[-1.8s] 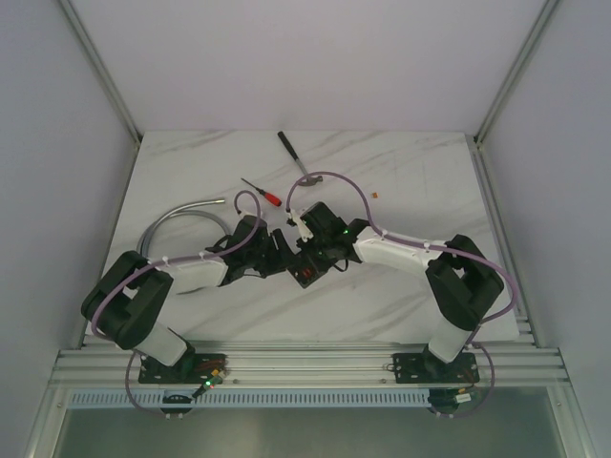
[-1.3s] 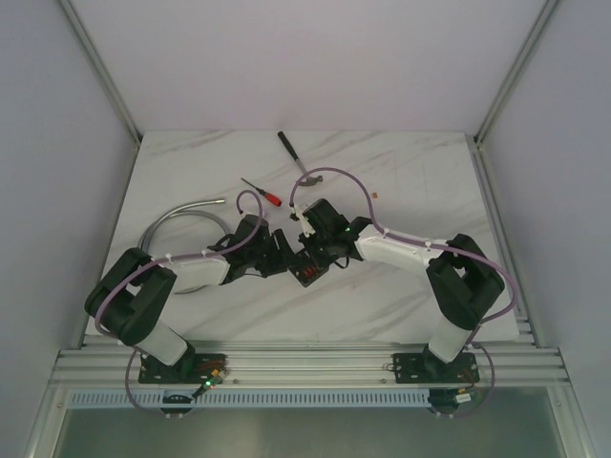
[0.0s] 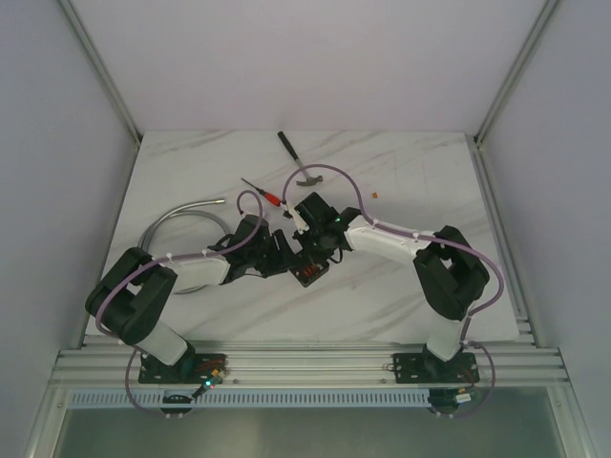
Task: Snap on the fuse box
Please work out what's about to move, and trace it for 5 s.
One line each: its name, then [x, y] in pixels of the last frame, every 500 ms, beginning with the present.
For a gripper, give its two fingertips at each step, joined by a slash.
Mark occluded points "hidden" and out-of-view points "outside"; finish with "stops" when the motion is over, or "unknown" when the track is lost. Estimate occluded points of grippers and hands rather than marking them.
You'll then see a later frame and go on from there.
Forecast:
robot's left gripper: [287, 269]/[301, 263] [288, 270]/[302, 264] [291, 272]/[305, 267] [291, 272]/[305, 266] [291, 272]/[305, 267] [292, 271]/[306, 266] [282, 261]/[298, 254] [274, 262]/[291, 254] stops
robot's right gripper: [312, 264]/[312, 264] [312, 263]/[312, 263] [316, 267]/[317, 266] [315, 269]/[316, 268] [317, 270]/[317, 270] [317, 262]/[321, 259] [331, 231]/[343, 223] [318, 230]/[328, 222] [328, 238]/[338, 231] [329, 244]/[338, 237] [318, 241]/[328, 234]

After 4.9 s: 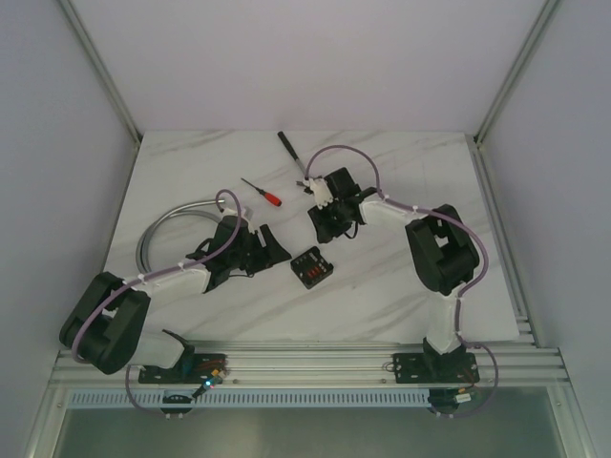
robot's right gripper: [319, 241]/[328, 235] [323, 231]/[330, 222] [323, 231]/[327, 220] [326, 234]/[329, 227] [325, 228]/[329, 221] [325, 225]/[329, 219] [324, 223]/[330, 217] [324, 222]/[331, 217] [323, 221]/[331, 217] [325, 222]/[331, 219] [332, 231]/[337, 229]

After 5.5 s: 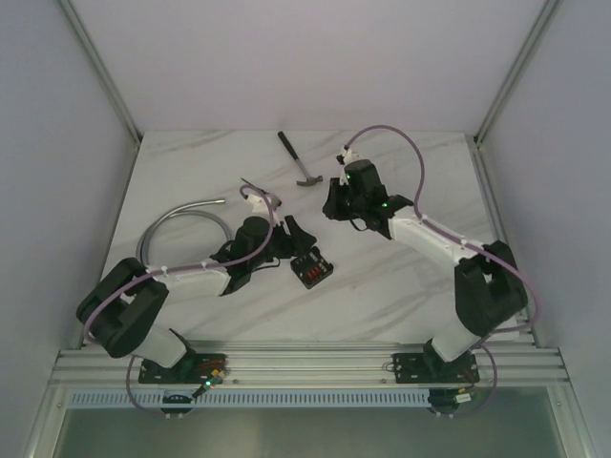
small orange fuse: hidden hidden hidden [324, 220] [325, 231] [324, 237] [323, 238] [318, 238] [311, 237] hidden hidden
robot's left gripper: [299, 239]/[315, 238] [317, 221]/[329, 223] [325, 219]/[326, 219] [326, 224]/[326, 224] [327, 236]/[327, 236] [327, 243]/[327, 243] [328, 244]/[328, 244] [323, 242]/[325, 246] [278, 249]/[295, 249] [275, 260]/[293, 254] [271, 266]/[288, 257]
robot's right gripper: [324, 210]/[330, 209] [321, 212]/[327, 212] [320, 212]/[326, 213] [319, 211]/[331, 209] [324, 225]/[329, 215] [324, 239]/[326, 228] [324, 240]/[324, 237] [322, 238]/[322, 237] [309, 240]/[310, 239] [304, 251]/[305, 251] [300, 264]/[301, 263]

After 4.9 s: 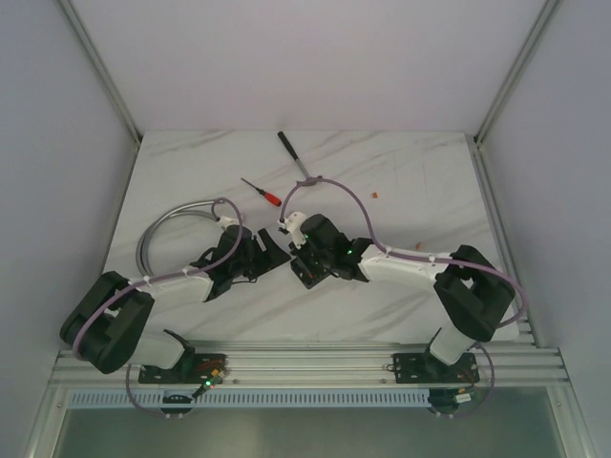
robot's right gripper: [300, 263]/[301, 262] [302, 264]/[302, 263] [301, 264]/[302, 263] [301, 267]/[304, 265] [297, 263]/[301, 258] [300, 266]/[302, 265] [302, 266]/[303, 265] [303, 266]/[304, 265] [307, 265]/[308, 264] [307, 261]/[308, 260] [313, 266]/[317, 262]

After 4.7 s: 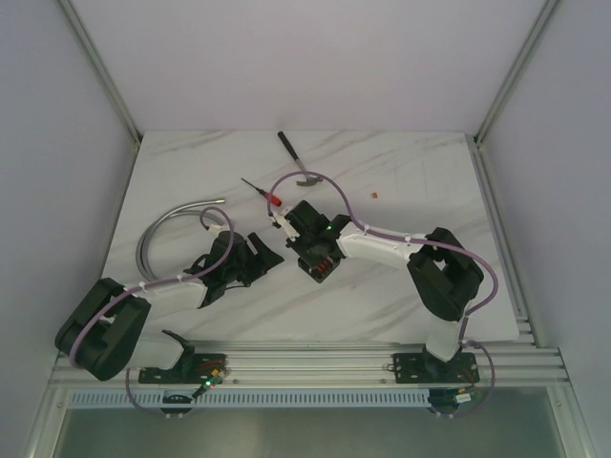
robot's left gripper: [266, 270]/[282, 258] [265, 270]/[281, 258] [265, 270]/[281, 259] [265, 270]/[281, 259] [265, 270]/[281, 259] [265, 271]/[281, 259] [265, 271]/[281, 259] [264, 270]/[280, 259] [262, 265]/[279, 255] [255, 260]/[274, 251] [255, 261]/[273, 252]
robot's right gripper: [310, 262]/[311, 261] [315, 269]/[322, 262] [312, 263]/[316, 259] [313, 266]/[315, 264] [315, 265]/[315, 265] [315, 266]/[315, 266] [315, 267]/[316, 267] [314, 266]/[320, 260] [364, 235]/[384, 229] [419, 238]/[434, 241] [417, 240]/[425, 242]

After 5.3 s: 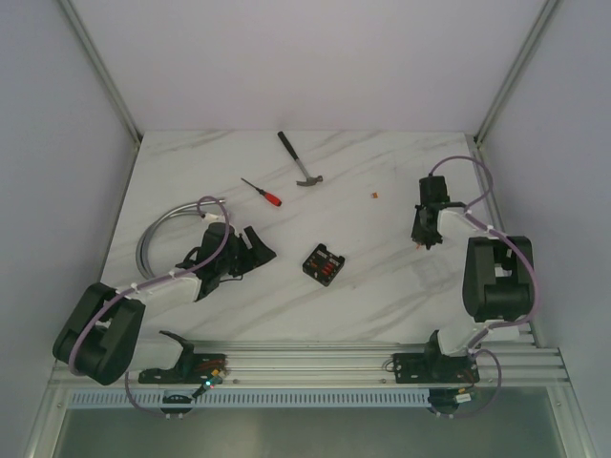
black fuse box: [324, 264] [324, 264] [324, 264] [324, 264] [324, 264] [324, 264] [324, 264] [324, 264] [324, 264] [313, 274] [307, 278]
small orange fuse: [314, 264] [314, 264] [314, 264] [314, 264] [314, 264] [314, 264] [314, 264] [314, 264] [314, 264] [305, 278] [298, 283]
small orange fuse: [418, 245] [412, 244] [367, 218] [332, 213] [329, 217] [328, 218] [324, 225] [321, 229] hidden hidden hidden
robot's left gripper: [255, 262]/[274, 253] [257, 261]/[276, 252] [268, 238]/[284, 232] [308, 212]/[316, 216] [326, 216]/[330, 220] [329, 219]/[330, 221] [325, 227]/[325, 228] [309, 235]/[310, 235] [304, 254]/[305, 254] [296, 258]/[297, 258] [300, 262]/[300, 262]
robot's right gripper: [420, 242]/[422, 242] [412, 241]/[412, 241] [370, 211]/[370, 211] [334, 211]/[334, 211] [328, 217]/[328, 217] [328, 218]/[328, 218] [328, 226]/[330, 221] [339, 218]/[345, 217] [342, 249]/[346, 248] [328, 273]/[332, 272] [324, 271]/[332, 268]

